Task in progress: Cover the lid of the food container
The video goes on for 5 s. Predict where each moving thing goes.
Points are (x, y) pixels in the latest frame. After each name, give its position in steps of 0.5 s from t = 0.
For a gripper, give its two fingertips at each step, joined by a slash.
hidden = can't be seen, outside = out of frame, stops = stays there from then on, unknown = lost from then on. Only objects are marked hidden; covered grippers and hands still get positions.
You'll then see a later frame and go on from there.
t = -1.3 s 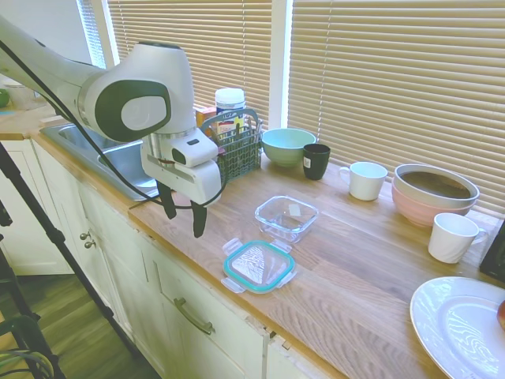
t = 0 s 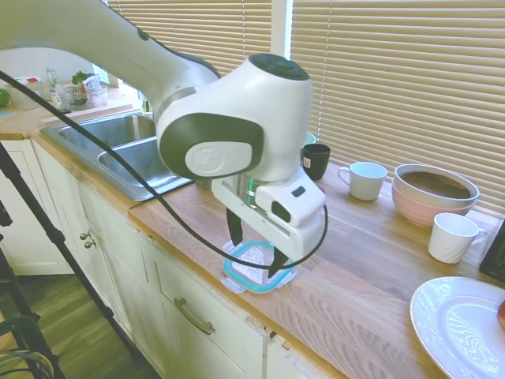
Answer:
clear lid with teal rim: (259, 266) (259, 266) (259, 266) (259, 266) (255, 265) (252, 262) (250, 261) (252, 253) (277, 250) (301, 222) (323, 205)
gripper: (272, 269)/(241, 242) (299, 273)/(268, 245) (293, 280)/(265, 252) (291, 279)/(263, 250) (286, 279)/(267, 258) (281, 278)/(273, 267) (275, 270)/(275, 270) (277, 244)/(277, 244) (285, 220)/(285, 220) (312, 184)/(312, 184) (329, 169)/(329, 169)

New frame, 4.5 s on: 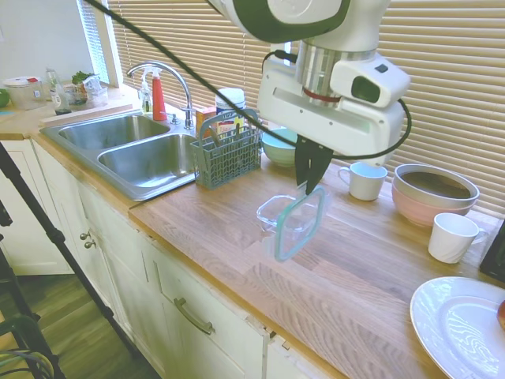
clear lid with teal rim: (300, 223) (321, 206) (316, 201) (308, 197) (303, 194) (301, 192) (300, 196) (301, 205) (302, 210) stops
clear glass food container: (287, 219) (287, 219) (287, 219) (287, 219) (285, 217) (285, 216) (293, 218) (298, 220) stops
gripper: (310, 185)/(310, 185) (328, 170)/(328, 170) (329, 165)/(329, 165) (308, 163)/(308, 163) (302, 155)/(302, 155) (295, 159)/(295, 159) (281, 166)/(281, 166) (275, 184)/(275, 184) (276, 193)/(276, 193) stops

